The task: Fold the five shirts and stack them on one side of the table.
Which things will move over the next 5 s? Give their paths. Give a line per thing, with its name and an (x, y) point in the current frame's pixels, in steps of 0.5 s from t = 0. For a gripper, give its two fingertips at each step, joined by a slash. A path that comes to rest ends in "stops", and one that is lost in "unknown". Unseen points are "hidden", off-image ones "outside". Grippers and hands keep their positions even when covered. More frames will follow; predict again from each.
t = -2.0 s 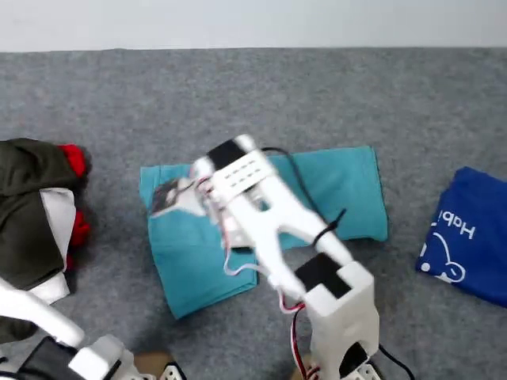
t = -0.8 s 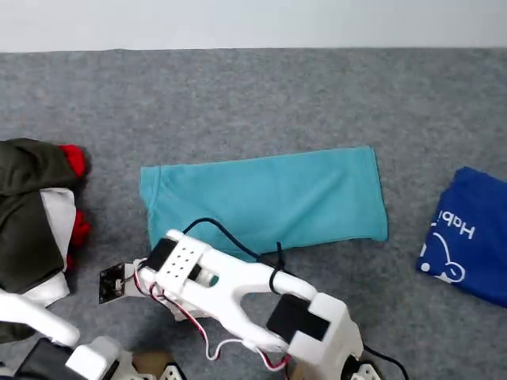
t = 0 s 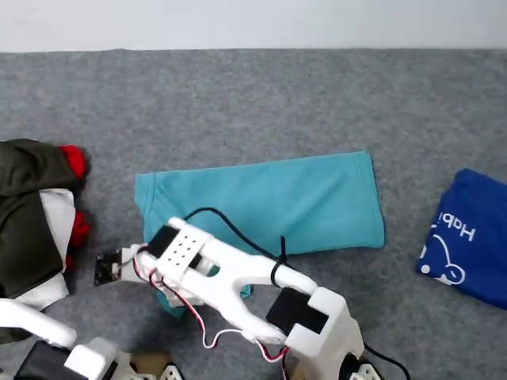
teal shirt: (248, 222) (261, 206) (261, 206) (261, 206) (261, 206) (261, 206) (261, 206) (275, 207) (283, 207) (267, 206) (239, 205)
right gripper: (189, 298)/(192, 291) (196, 227)/(199, 220) (206, 194)/(211, 178) (251, 188)/(262, 177) (295, 182)/(314, 175) (340, 176)/(365, 174) (342, 196)/(364, 193) (368, 198)/(381, 197) (375, 189)/(384, 188) (323, 171)/(331, 169) (244, 176)/(251, 171)

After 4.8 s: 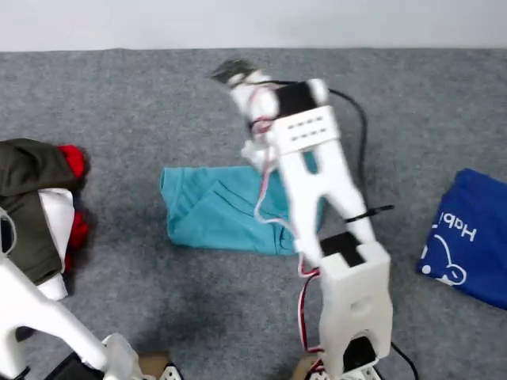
teal shirt: (244, 205) (231, 204) (225, 204) (226, 204) (227, 203) (227, 203) (227, 203) (225, 206) (224, 209) stops
left gripper: outside (14, 249)/(29, 247) (19, 256)/(34, 253) (23, 262)/(38, 259) (24, 264)/(40, 261) (24, 264)/(40, 261) (25, 266)/(41, 263) (25, 266)/(41, 264) (25, 266)/(41, 264) (24, 266)/(40, 264) outside
right gripper: (265, 169)/(273, 165) (212, 187)/(219, 182) (184, 199)/(193, 190) (201, 188)/(215, 176) (222, 175)/(241, 161) (239, 187)/(255, 174) (244, 192)/(254, 185) (227, 207)/(234, 201) (204, 225)/(212, 218) (215, 218)/(227, 207) (183, 255)/(194, 244)

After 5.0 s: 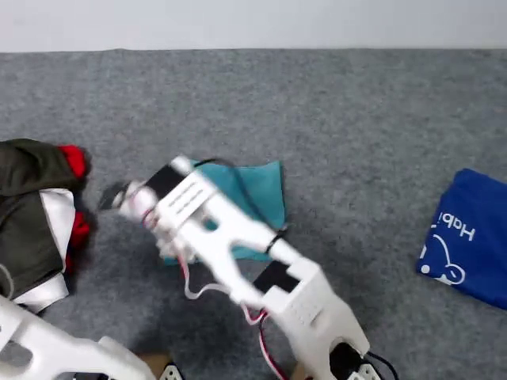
left gripper: outside outside outside outside outside outside (12, 263)/(28, 260) (57, 230)/(73, 229) (132, 174)/(149, 178) (156, 187)/(165, 189) (145, 160)/(154, 162)
right gripper: (183, 255)/(194, 244) (198, 226)/(208, 216) (215, 232)/(225, 223) (233, 238)/(242, 230) (248, 244)/(257, 237) (254, 238)/(263, 232) (258, 196)/(267, 190) (268, 174)/(278, 168) (283, 165)/(293, 160) (310, 185)/(320, 180) (312, 188)/(322, 182)

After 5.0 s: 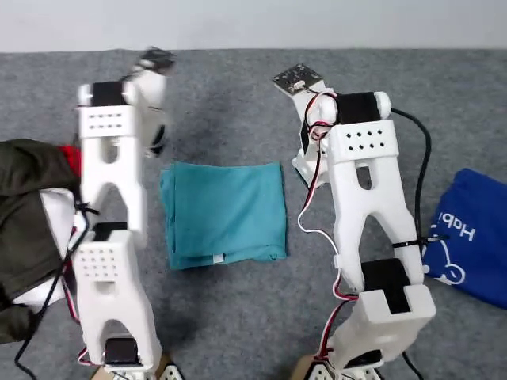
teal shirt: (224, 214) (223, 215) (223, 215) (223, 215) (223, 215) (235, 208) (290, 193) (309, 184) (314, 180) stops
left gripper: (145, 160)/(154, 162) (161, 187)/(170, 188) (140, 151)/(151, 154) (43, 189)/(54, 188) (30, 206)/(41, 204) (28, 211)/(39, 209) (24, 213)/(35, 211) (40, 219)/(51, 218) (52, 223)/(64, 223) stops
right gripper: (312, 188)/(322, 182) (312, 188)/(322, 182) (296, 208)/(318, 199) (253, 241)/(299, 227) (248, 240)/(282, 227) (275, 216)/(289, 209) (347, 181)/(354, 172) (367, 160)/(378, 149) (366, 149)/(383, 141) (345, 147)/(371, 153) (325, 151)/(357, 166)

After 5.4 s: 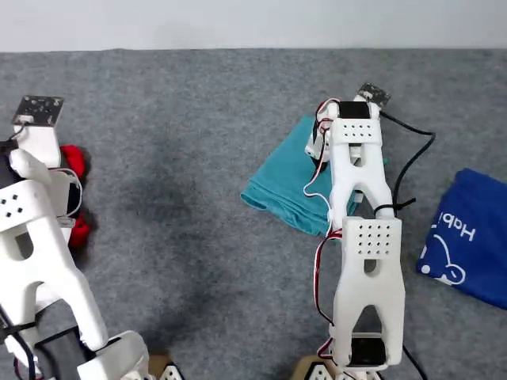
teal shirt: (314, 180) (304, 184) (364, 197) (412, 210) (452, 222) (466, 217) (478, 230) (484, 234) stops
right gripper: (318, 171)/(350, 183) (318, 172)/(332, 176) (373, 166)/(385, 170) (421, 175)/(432, 178) (464, 192)/(474, 197) (485, 189)/(494, 195) (496, 217)/(504, 225) (497, 213)/(505, 230) (484, 199)/(498, 216) (469, 186)/(488, 200) (451, 167)/(474, 178)

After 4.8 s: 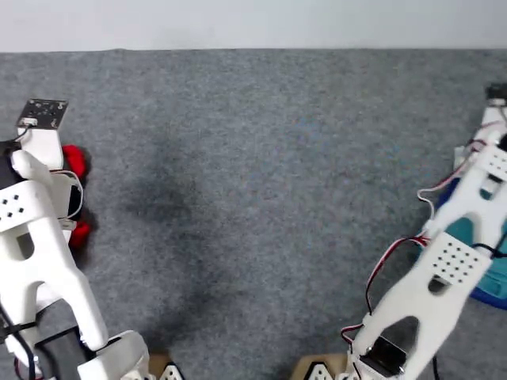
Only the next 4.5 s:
olive and white shirt: (29, 234) (29, 234) (29, 234) (26, 230) (18, 223) (20, 222) (30, 222) (30, 223) (32, 209) (33, 194)
left gripper: (57, 226)/(68, 226) (53, 230)/(68, 230) (35, 253)/(62, 255) (27, 251)/(48, 255) (14, 228)/(24, 230) outside (9, 255)/(29, 255) (25, 278)/(48, 277) outside outside
right gripper: (459, 178)/(482, 190) (438, 150)/(462, 160) (422, 185)/(447, 193) (405, 223)/(430, 231) stops

